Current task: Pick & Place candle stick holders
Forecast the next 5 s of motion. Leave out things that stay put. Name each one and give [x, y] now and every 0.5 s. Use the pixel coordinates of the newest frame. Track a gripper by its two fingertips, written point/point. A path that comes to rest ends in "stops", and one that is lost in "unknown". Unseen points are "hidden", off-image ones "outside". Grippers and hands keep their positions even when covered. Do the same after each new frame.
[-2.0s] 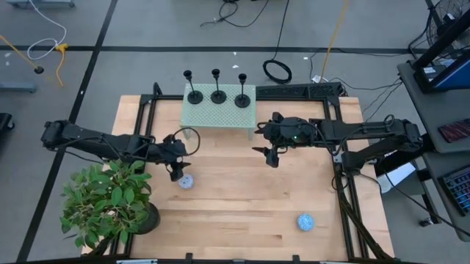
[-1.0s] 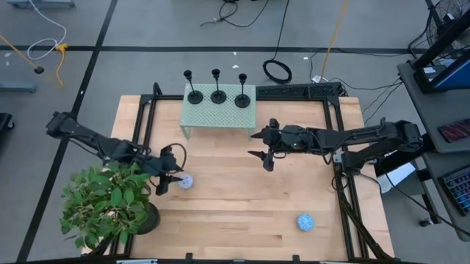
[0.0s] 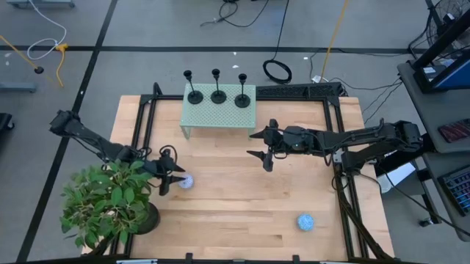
lavender patterned candle tin: [186, 181] [186, 181] [186, 181] [186, 181] [188, 180] [189, 180] [189, 180] [189, 180] [190, 179] [194, 176] [199, 168]
robot's left gripper: [185, 171]/[185, 178] [185, 172]/[185, 180] [185, 169]/[186, 179] [188, 174]/[187, 189] [189, 177]/[188, 192] [193, 176]/[192, 192] [190, 169]/[190, 187] [189, 171]/[190, 188] [191, 174]/[192, 189] [196, 170]/[198, 185] [200, 163]/[203, 176]

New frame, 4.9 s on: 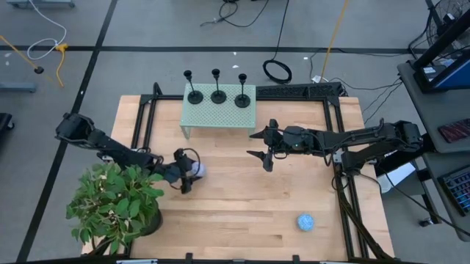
lavender patterned candle tin: [198, 169] [203, 160] [208, 151] [210, 149] [209, 157] stops
robot's left gripper: [199, 163]/[202, 177] [208, 154]/[211, 168] [208, 129]/[213, 144] [198, 118]/[206, 128] [206, 141]/[208, 151] [191, 143]/[196, 157] [196, 152]/[200, 164] [200, 153]/[202, 165] [205, 149]/[210, 165] [209, 150]/[213, 165] [212, 153]/[215, 166]

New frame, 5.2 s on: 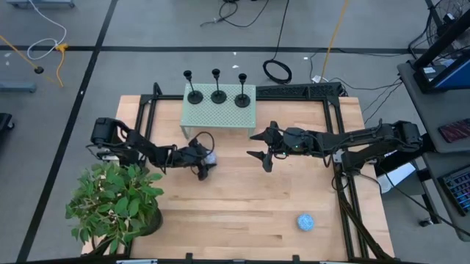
lavender patterned candle tin: [209, 158] [209, 154] [200, 135] [191, 120] [188, 114] stops
robot's left gripper: [212, 153]/[216, 164] [215, 149]/[219, 160] [205, 127]/[211, 139] [189, 106]/[199, 114] [190, 106]/[199, 115] [187, 96]/[198, 106] [187, 103]/[193, 117] [190, 116]/[191, 131] stops
robot's right gripper: [247, 151]/[250, 138] [247, 151]/[250, 138] [247, 151]/[250, 138] [247, 151]/[250, 138] [247, 151]/[250, 138] [247, 151]/[250, 138] [258, 134]/[265, 122] [279, 124]/[289, 115] [282, 134]/[292, 125] [285, 137]/[295, 129] [283, 139]/[293, 130]

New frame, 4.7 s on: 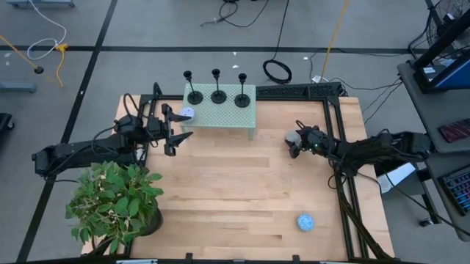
gray patterned candle tin: [293, 138] [292, 137] [286, 143] [280, 150] [274, 156] [243, 140] [224, 121] [221, 114] stops
robot's left gripper: [191, 118]/[193, 132] [191, 118]/[193, 132] [193, 121]/[194, 134] [194, 122]/[195, 135] [195, 125]/[196, 137] [195, 126]/[195, 138] [196, 129]/[195, 141] stops
robot's right gripper: [285, 138]/[295, 130] [281, 138]/[291, 130] [280, 138]/[288, 132] [270, 137]/[276, 131] [262, 160]/[263, 151] [227, 142]/[232, 128] [209, 124]/[212, 111] [210, 118]/[214, 106] [211, 114]/[214, 101] [209, 112]/[213, 97] [213, 129]/[213, 114]

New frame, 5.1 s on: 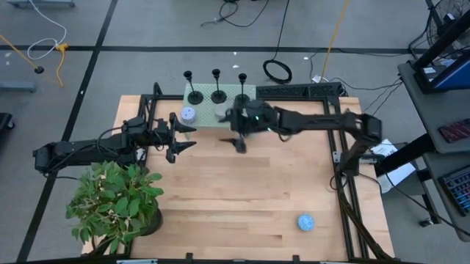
blue patterned candle tin: [305, 222] [305, 222] [305, 222] [305, 222] [305, 222] [305, 222] [297, 212] [281, 189] [261, 145] [243, 110] [241, 111]
robot's right gripper: [218, 137]/[218, 121] [260, 169]/[260, 152] [287, 202]/[280, 185] [296, 206]/[286, 191] [312, 229]/[298, 217] [310, 232]/[297, 221] [304, 230]/[292, 217] [279, 195]/[278, 181] [247, 142]/[253, 128] [236, 115]/[243, 104] [234, 115]/[241, 102]

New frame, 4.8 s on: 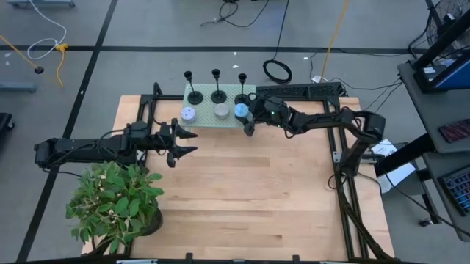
robot's left gripper: [198, 136]/[197, 148] [198, 136]/[197, 147] [188, 132]/[189, 139] [176, 125]/[176, 125] [180, 130]/[180, 130] [183, 131]/[183, 131] [185, 136]/[185, 137] stops
robot's right gripper: [235, 116]/[241, 104] [235, 111]/[243, 97] [262, 128]/[264, 118] [287, 137]/[287, 137] [295, 141]/[295, 141] [295, 144]/[295, 144] stops

